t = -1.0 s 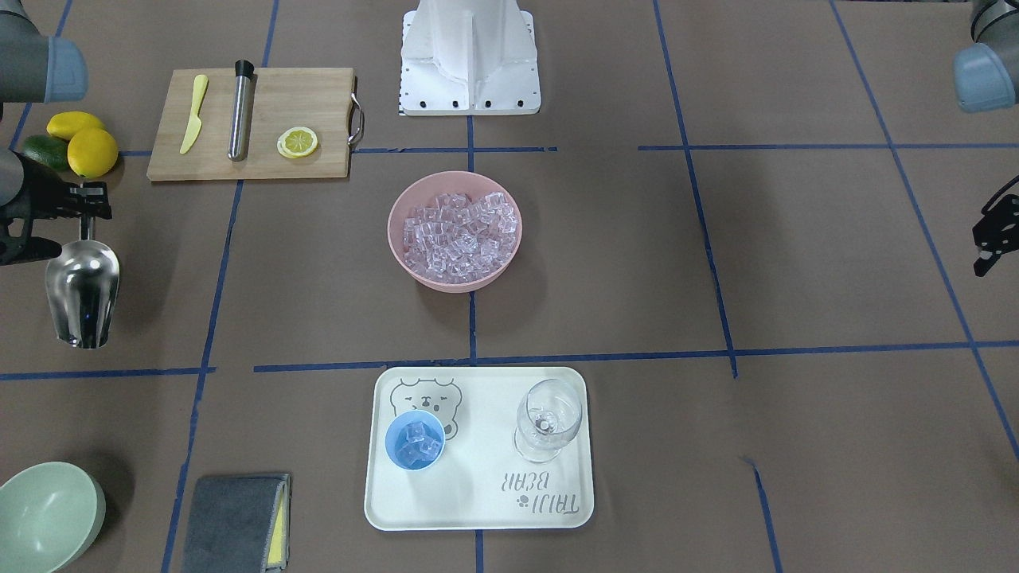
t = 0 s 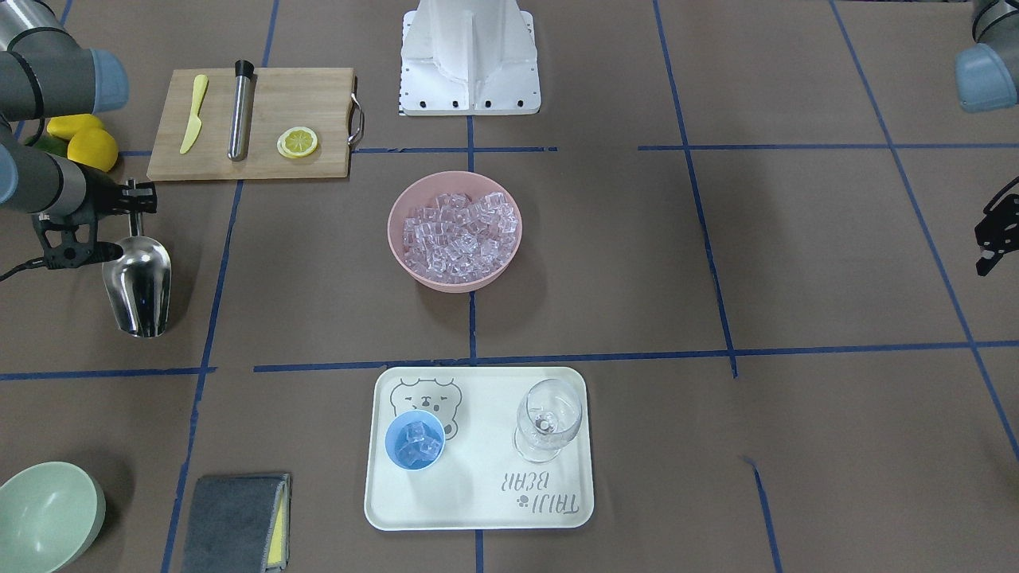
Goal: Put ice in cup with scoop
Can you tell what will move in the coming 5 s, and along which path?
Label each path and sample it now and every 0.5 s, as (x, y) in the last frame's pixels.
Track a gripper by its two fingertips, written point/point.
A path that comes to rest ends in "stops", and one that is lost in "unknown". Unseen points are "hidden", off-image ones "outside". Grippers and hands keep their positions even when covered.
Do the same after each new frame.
robot's left gripper: outside/(983, 271) outside/(983, 271) outside/(984, 266) outside/(999, 255) outside stops
robot's right gripper: (154, 206)/(141, 208) (149, 209)/(117, 214) (69, 228)/(3, 231) outside outside outside outside outside outside stops

